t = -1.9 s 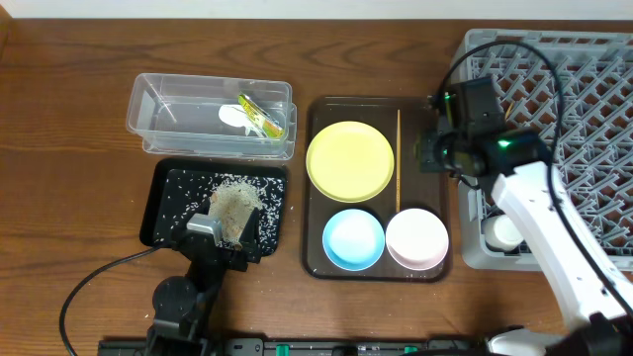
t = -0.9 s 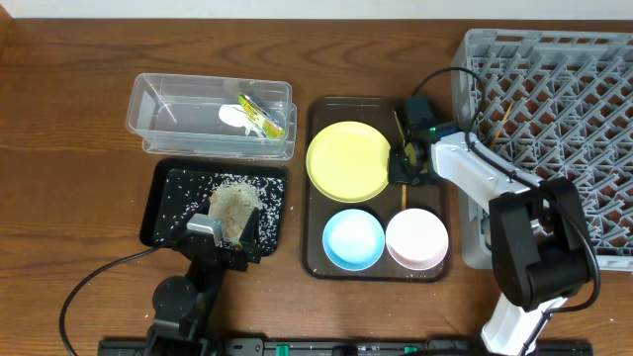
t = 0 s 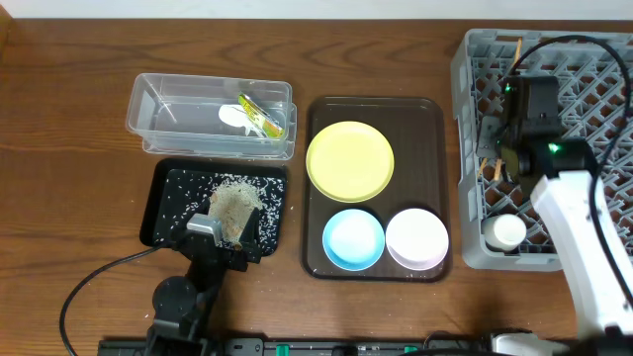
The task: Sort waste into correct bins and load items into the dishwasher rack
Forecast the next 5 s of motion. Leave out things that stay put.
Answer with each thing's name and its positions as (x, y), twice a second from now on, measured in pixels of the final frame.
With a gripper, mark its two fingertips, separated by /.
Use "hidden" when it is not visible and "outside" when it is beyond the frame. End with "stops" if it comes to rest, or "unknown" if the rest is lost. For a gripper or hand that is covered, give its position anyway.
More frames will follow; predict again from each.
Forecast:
wooden chopstick: (508, 109) (483, 139) hidden (479, 137) (479, 137) hidden (479, 137) stops
yellow plate: (350, 161) (350, 161) (350, 161) (350, 161) (360, 162) (479, 117) (566, 122) (586, 118) (620, 114) (618, 122) (605, 126)
right gripper: (497, 142)/(505, 143) (477, 144)/(497, 146) (408, 162)/(433, 164) (378, 165)/(395, 168) (395, 159)/(402, 162) (502, 153)/(510, 157) (560, 153)/(568, 156) (579, 149)/(587, 152) (609, 143)/(617, 146) (601, 137)/(609, 140) (591, 136)/(599, 139)

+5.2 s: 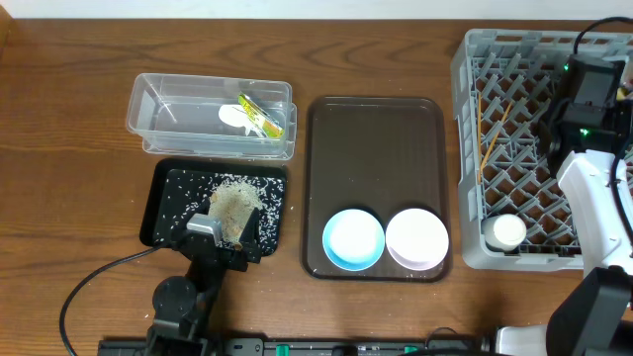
yellow plate: (600, 127) (583, 143) stops
pink bowl: (416, 239) (416, 239) (416, 239) (416, 239) (415, 229) (460, 185) (525, 141) (556, 131) (545, 138) (543, 144) (545, 144)
right gripper: (587, 136)/(595, 139) (535, 162)/(551, 166) (442, 214)/(464, 219) (440, 236)/(458, 238) (439, 228)/(447, 229) (481, 191)/(488, 193) (539, 154)/(545, 158) (561, 138)/(566, 145) (551, 135)/(556, 143) stops

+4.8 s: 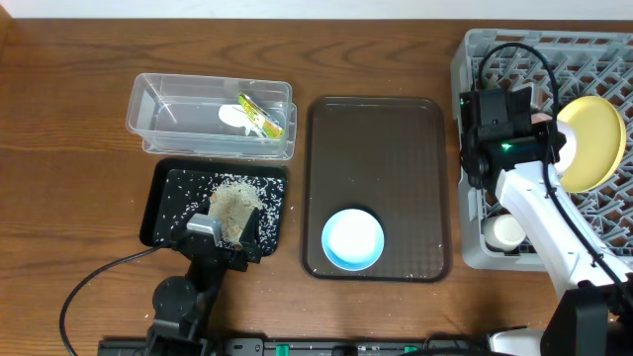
pink bowl: (551, 143) (536, 144) (542, 146) (529, 150) (499, 160) stops
blue bowl: (353, 239) (353, 239) (353, 239) (353, 239) (353, 239) (353, 239) (353, 239) (356, 239) (399, 187) (451, 122) (492, 93)
right gripper: (560, 137)/(563, 145) (547, 135)/(550, 143) (551, 134)/(553, 142) (533, 143)/(533, 151) (484, 154)/(494, 172) (393, 206)/(417, 204) (370, 234)/(388, 232) (373, 229)/(382, 228) (413, 187)/(421, 188) (462, 136)/(470, 139) (502, 106)/(508, 112)

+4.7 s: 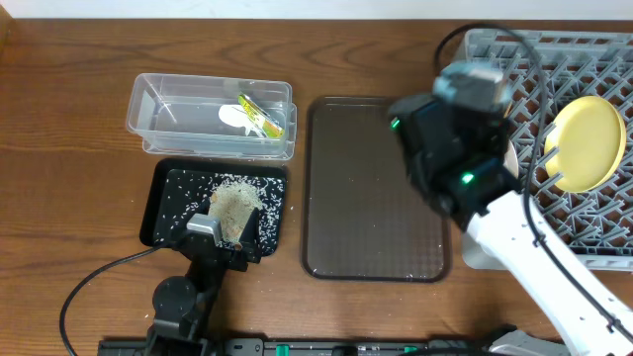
blue bowl: (472, 96) (505, 91) (539, 86) (518, 95) (497, 104) (493, 107) stops
right gripper: (482, 116)/(490, 120) (516, 100)/(520, 106) (550, 84)/(551, 93) (527, 83)/(527, 101) (504, 82)/(503, 110) (389, 184)/(416, 184) (406, 196)/(449, 183) (424, 208)/(481, 182) (427, 222)/(481, 196) (413, 224)/(467, 196) (410, 224)/(464, 198)

